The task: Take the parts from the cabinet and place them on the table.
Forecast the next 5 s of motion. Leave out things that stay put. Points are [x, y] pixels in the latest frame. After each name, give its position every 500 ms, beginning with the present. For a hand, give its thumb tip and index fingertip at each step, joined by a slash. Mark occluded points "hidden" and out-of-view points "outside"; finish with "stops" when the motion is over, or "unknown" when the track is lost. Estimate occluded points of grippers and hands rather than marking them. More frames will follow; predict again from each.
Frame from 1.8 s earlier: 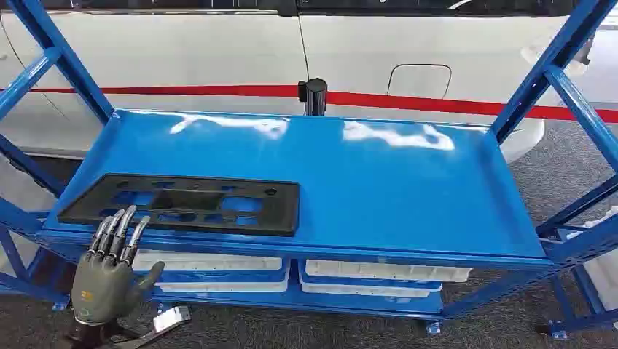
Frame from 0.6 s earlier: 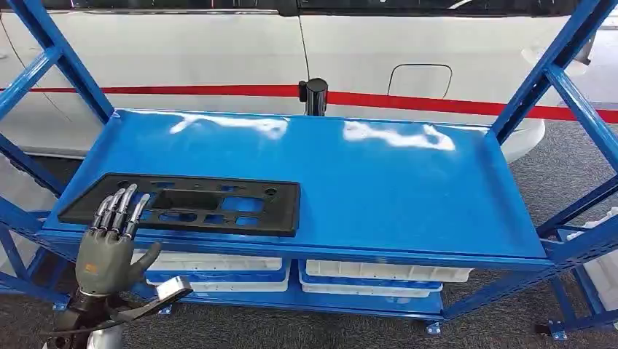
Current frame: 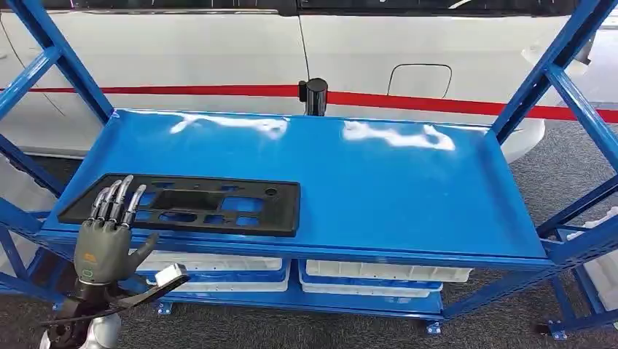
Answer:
black license plate holder: [187, 203] [187, 203] [194, 200] [198, 197] [199, 195] [196, 193] [194, 193] [210, 179] [215, 170] [221, 163] [223, 163]
left robot hand: [155, 235]/[145, 185] [156, 232]/[147, 179] [161, 229]/[165, 168] [174, 226]/[187, 169] [190, 217]/[196, 188] [195, 212]/[195, 198] [194, 212]/[194, 198] [197, 205]/[200, 189] [200, 197]/[200, 181] [203, 190]/[201, 174] [205, 190]/[203, 174]

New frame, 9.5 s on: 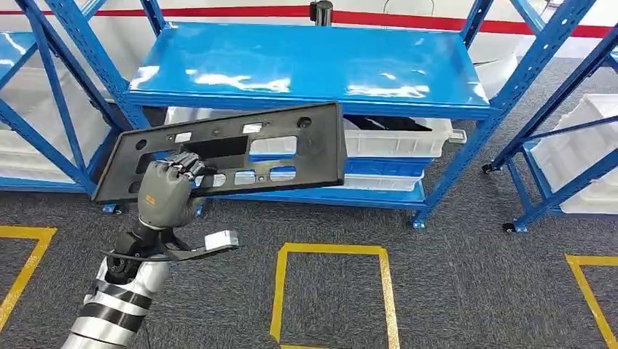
black license plate holder: [226, 153] [227, 153] [229, 153] [230, 153] [231, 151] [232, 148] [236, 145] [237, 148] [233, 146] [232, 142] [228, 133]
left robot hand: [208, 179]/[207, 166] [209, 179]/[208, 166] [210, 179]/[209, 166] [212, 179]/[211, 166] [212, 178]/[211, 165] [212, 177]/[211, 164] [215, 174]/[214, 161] [215, 177]/[214, 163] [210, 174]/[209, 161] [207, 173]/[206, 159] [200, 167]/[200, 152]

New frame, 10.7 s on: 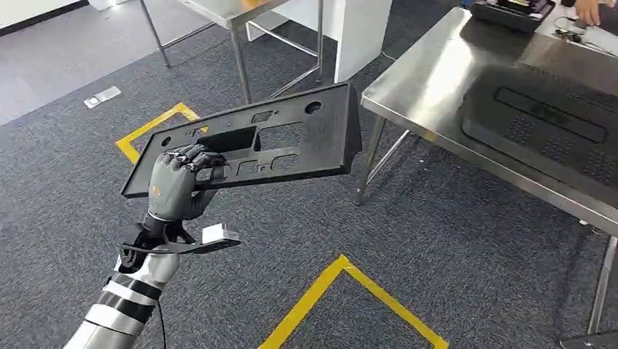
black license plate holder: [248, 141] [251, 139] [254, 138] [254, 138] [254, 138] [255, 133] [256, 125] [260, 119] [264, 118] [264, 118] [271, 113]
left robot hand: [217, 172]/[218, 157] [220, 169]/[221, 156] [222, 168]/[223, 154] [222, 168]/[223, 155] [221, 169]/[222, 155] [221, 165]/[222, 151] [220, 158]/[222, 144] [222, 152]/[225, 138] [227, 149]/[230, 135] [228, 149]/[231, 135] [234, 145]/[237, 130]

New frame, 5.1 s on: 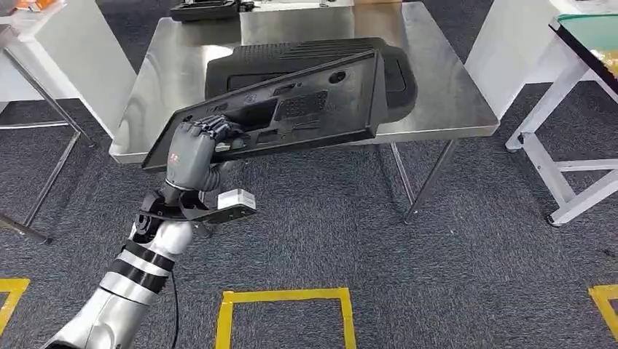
black license plate holder: [272, 112] [278, 105] [282, 110] [285, 111] [289, 109] [293, 108] [296, 115] [299, 128] [294, 135] [300, 146] [309, 159]
left robot hand: [236, 144]/[238, 129] [241, 138]/[245, 124] [246, 142]/[249, 127] [250, 143]/[254, 128] [254, 143]/[259, 128] [259, 142]/[264, 127] [266, 145]/[271, 130] [274, 150]/[279, 136] [292, 152]/[298, 138] [303, 160]/[310, 146] [312, 169]/[319, 155]

